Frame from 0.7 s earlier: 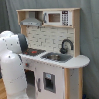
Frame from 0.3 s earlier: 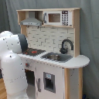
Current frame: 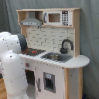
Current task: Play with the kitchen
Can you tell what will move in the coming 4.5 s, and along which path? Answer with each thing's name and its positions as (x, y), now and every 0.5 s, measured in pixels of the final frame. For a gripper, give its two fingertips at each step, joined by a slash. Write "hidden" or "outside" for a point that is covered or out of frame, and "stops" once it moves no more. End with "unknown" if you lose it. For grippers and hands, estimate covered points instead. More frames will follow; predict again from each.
white robot gripper: outside outside outside outside outside outside (11, 72)/(10, 79) (11, 69)/(10, 76) (11, 67)/(10, 74) (10, 64)/(9, 72)

